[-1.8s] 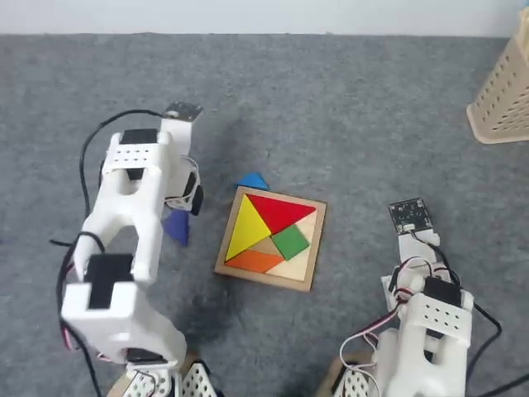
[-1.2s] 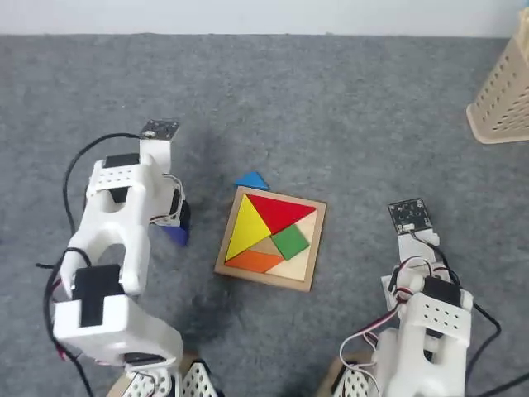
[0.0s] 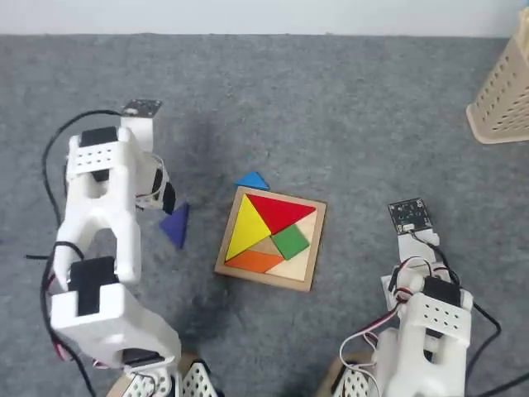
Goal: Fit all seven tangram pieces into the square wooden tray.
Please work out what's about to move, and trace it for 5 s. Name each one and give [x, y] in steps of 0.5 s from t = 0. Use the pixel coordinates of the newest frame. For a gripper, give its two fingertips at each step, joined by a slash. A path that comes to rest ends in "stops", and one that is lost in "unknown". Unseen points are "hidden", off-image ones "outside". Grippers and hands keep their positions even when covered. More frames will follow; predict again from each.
dark purple triangle piece: [176, 225] [186, 228] [197, 232] [215, 234] [234, 237] hidden hidden hidden hidden hidden hidden
square wooden tangram tray: [272, 238] [272, 238] [272, 238] [282, 242] [293, 245] stops
left gripper: [145, 213]/[169, 213] [165, 218]/[187, 221] [185, 223]/[205, 229] [206, 225]/[225, 233] [226, 226]/[246, 237] [245, 231]/[263, 244] [263, 237]/[279, 251] [281, 243]/[296, 258] [284, 243]/[299, 259] stops

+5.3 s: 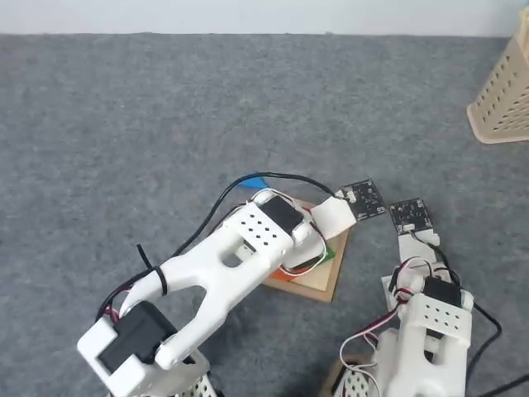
left gripper: [288, 245]/[301, 261] [286, 247]/[299, 263] [290, 241]/[303, 257] [292, 246]/[305, 262] [294, 251]/[307, 266] [296, 254]/[310, 269] [297, 252]/[311, 267] [296, 255]/[310, 270] [297, 251]/[311, 266] [295, 250]/[309, 265] [251, 208]/[269, 219]

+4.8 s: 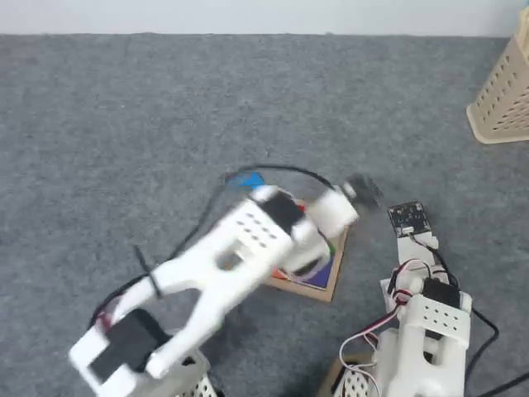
small light blue triangle piece: [253, 181] hidden [253, 181] hidden hidden hidden hidden hidden [275, 175] [275, 176] [281, 178]
left gripper: [294, 249]/[308, 265] [233, 185]/[252, 191] [153, 172]/[174, 169] [149, 175]/[169, 170] [145, 177]/[164, 171] [141, 179]/[160, 173] stops
right gripper: [398, 256]/[410, 253] [398, 256]/[410, 253] [395, 244]/[410, 241] [346, 226]/[358, 218] [298, 208]/[306, 194] [249, 189]/[254, 171] [254, 184]/[263, 169] [259, 178]/[273, 168] [264, 174]/[281, 167] [265, 175]/[282, 168] [277, 176]/[294, 171]

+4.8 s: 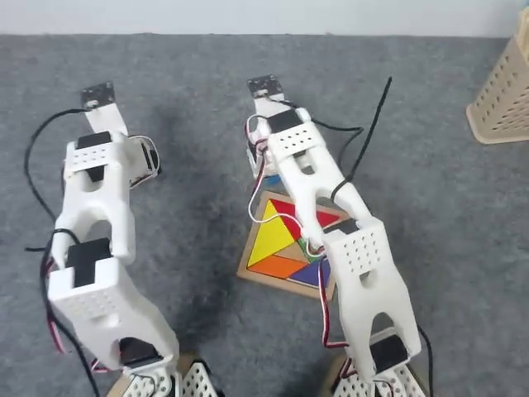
small light blue triangle piece: [275, 177] [289, 180] [303, 184] [311, 186] [311, 186] hidden hidden [360, 193] hidden hidden hidden
right gripper: [265, 175]/[283, 170] [294, 178]/[312, 172] [323, 180]/[341, 175] [327, 187]/[347, 180] [303, 191]/[321, 181] [307, 190]/[322, 180] [328, 190]/[343, 182] [349, 191]/[365, 184] [349, 242]/[363, 232] [332, 248]/[343, 235] [332, 248]/[343, 235]

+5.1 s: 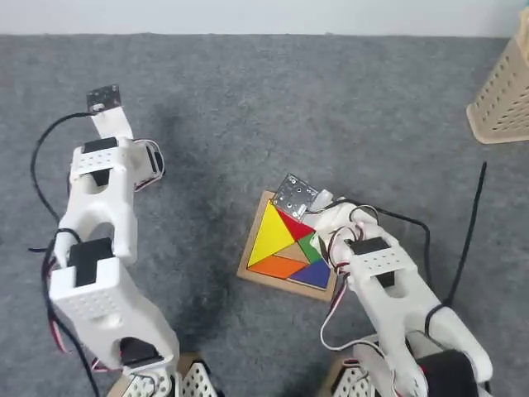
right gripper: [332, 248]/[343, 235] [326, 251]/[337, 237] [326, 256]/[337, 243] [333, 255]/[345, 241] [329, 244]/[343, 233] [326, 234]/[341, 225] [325, 234]/[340, 224] [325, 233]/[340, 224] [323, 237]/[338, 226] [321, 242]/[334, 231] [334, 247]/[349, 237]

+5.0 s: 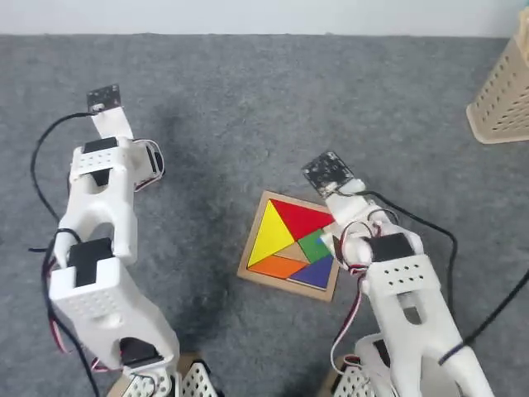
left gripper: [144, 180]/[163, 174] [144, 180]/[163, 174] [144, 180]/[163, 174] [144, 180]/[163, 174] [144, 180]/[163, 174] [144, 180]/[163, 174] [144, 180]/[163, 173] [146, 179]/[166, 172] [145, 179]/[166, 173] [131, 187]/[159, 181] [111, 208]/[145, 203]
right gripper: [334, 247]/[349, 237] [335, 256]/[350, 246] [340, 248]/[354, 238] [342, 232]/[356, 222] [340, 228]/[354, 218] [338, 230]/[352, 221] [333, 235]/[347, 225] [328, 247]/[343, 236] [344, 248]/[359, 239] [349, 263]/[364, 255] [362, 267]/[377, 261]

